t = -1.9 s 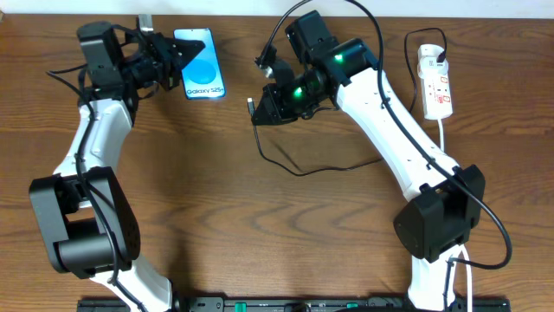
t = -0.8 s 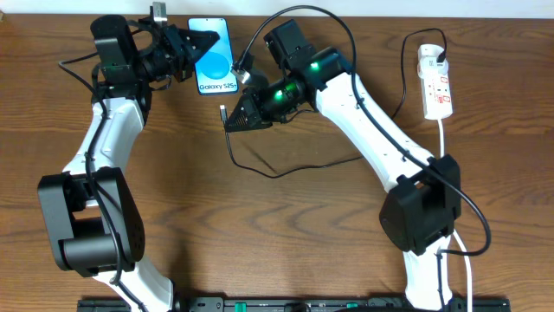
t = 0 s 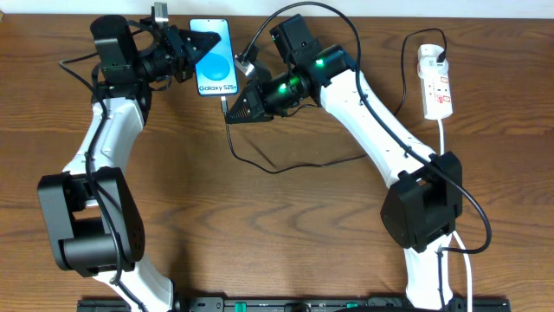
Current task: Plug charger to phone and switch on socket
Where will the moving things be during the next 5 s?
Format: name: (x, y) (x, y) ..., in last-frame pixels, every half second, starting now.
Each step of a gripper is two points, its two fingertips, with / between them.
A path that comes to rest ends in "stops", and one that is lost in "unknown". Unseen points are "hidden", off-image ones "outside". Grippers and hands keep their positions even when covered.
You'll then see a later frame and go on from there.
blue-screen Galaxy smartphone: (214, 57) (214, 57) (213, 55) (212, 55) (211, 55) (209, 53) (187, 46) stops
black charging cable: (351, 159) (351, 157) (350, 157) (348, 155) (352, 152) (363, 147) (368, 141) (368, 141) (379, 159) (381, 163) (377, 168)
robot's left gripper: (217, 38)/(217, 37) (217, 38)/(218, 37) (217, 35)/(217, 34) (218, 36)/(218, 35) (217, 35)/(217, 35) (215, 33)/(215, 32) (189, 26)/(189, 25) stops
robot's right gripper: (227, 120)/(227, 120) (226, 119)/(226, 119) (225, 119)/(225, 119) (221, 120)/(221, 120) (220, 119)/(220, 119) (233, 125)/(235, 125) (247, 118)/(265, 111) (248, 125)/(257, 120) (267, 147)/(267, 147) (261, 148)/(278, 141) (256, 124)/(276, 122)

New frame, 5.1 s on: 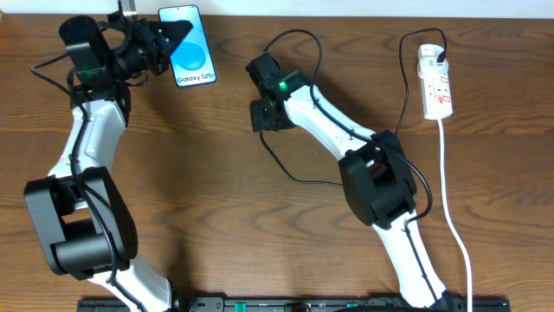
black charging cable: (377, 169) (375, 170) (385, 177) (382, 178) (369, 173) (381, 170) stops
robot's right gripper: (258, 122)/(277, 121) (263, 112)/(278, 111) (269, 122)/(269, 122) (251, 132)/(251, 132) (252, 132)/(252, 132) (265, 145)/(267, 145) (265, 121)/(281, 119) (259, 112)/(275, 109) (263, 113)/(274, 112) (267, 115)/(273, 115) (255, 121)/(255, 121)

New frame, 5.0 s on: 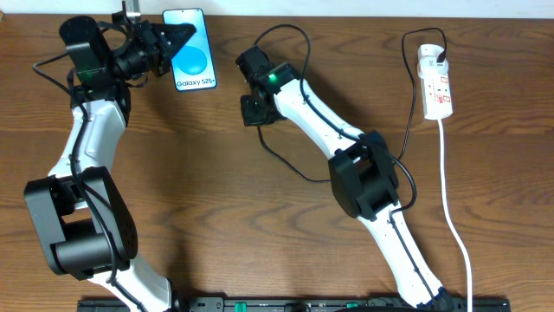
blue-screen Galaxy smartphone: (190, 49) (190, 50) (191, 52) (195, 53) (200, 53) (204, 52) stops
black charging cable: (383, 172) (381, 175) (369, 169) (360, 164) (356, 162) (353, 160) (351, 158) stops
robot's left gripper: (193, 29)/(193, 29) (193, 30)/(193, 29) (193, 35)/(193, 34) (206, 36)/(207, 35) (204, 35)/(205, 33) (204, 35)/(205, 33) (206, 35)/(206, 34) (205, 34)/(205, 33) (206, 34)/(206, 33) stops
robot's right gripper: (255, 121)/(255, 121) (252, 136)/(252, 136) (247, 121)/(247, 121) (236, 134)/(236, 134) (230, 124)/(230, 124) (226, 117)/(226, 117) (224, 114)/(224, 114) (226, 110)/(226, 110) stops

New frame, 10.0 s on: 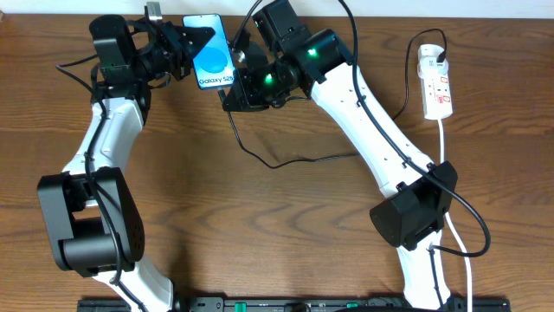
blue-screen Galaxy smartphone: (209, 51) (207, 50) (203, 48) (201, 47) (206, 52) (214, 61) (221, 101) (223, 120) (224, 123) (225, 124) (228, 127)
black charging cable: (349, 155) (347, 153) (345, 153) (344, 153) (346, 153) (348, 157) (349, 164) (348, 170) (349, 175) (350, 180) (351, 184)
robot's left gripper: (211, 32)/(212, 31) (210, 31)/(210, 30) (206, 30)/(206, 29) (203, 29)/(203, 28) (211, 34)/(211, 33) (217, 48)/(217, 47) (228, 100)/(229, 99) (227, 102)/(228, 102) (228, 112)/(229, 111) stops
robot's right gripper: (226, 107)/(226, 107) (223, 104)/(223, 104) (220, 99)/(220, 99) (218, 97)/(218, 97) (221, 96)/(228, 96) (246, 86)/(262, 86) (295, 79)/(315, 77) (299, 81)/(319, 78) stops

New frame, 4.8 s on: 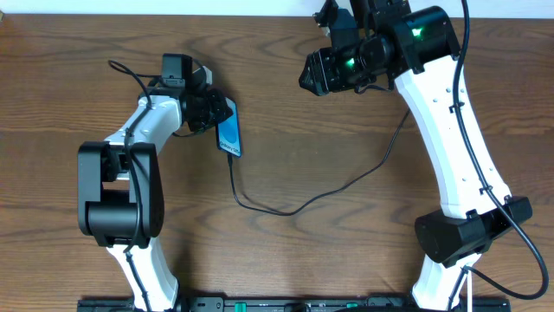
blue-screen Galaxy smartphone: (228, 126) (229, 129) (231, 131) (234, 133) (238, 135) stops
black charging cable: (351, 183) (351, 185) (354, 189) (357, 193) stops
robot's left gripper: (229, 112)/(230, 111) (230, 117)/(231, 116) (230, 118)/(232, 117) (226, 122)/(236, 117) (221, 125)/(234, 119) (205, 121)/(222, 113) (139, 94)/(171, 78) (113, 111)/(153, 92) (119, 124)/(159, 104) stops
robot's right gripper: (301, 83)/(322, 79) (300, 84)/(322, 80) (297, 86)/(320, 82) (298, 87)/(321, 83) (299, 88)/(322, 83) (299, 89)/(323, 84) (296, 93)/(334, 83) (321, 84)/(368, 72) (358, 74)/(411, 64) (378, 101)/(436, 93) (404, 85)/(471, 72)

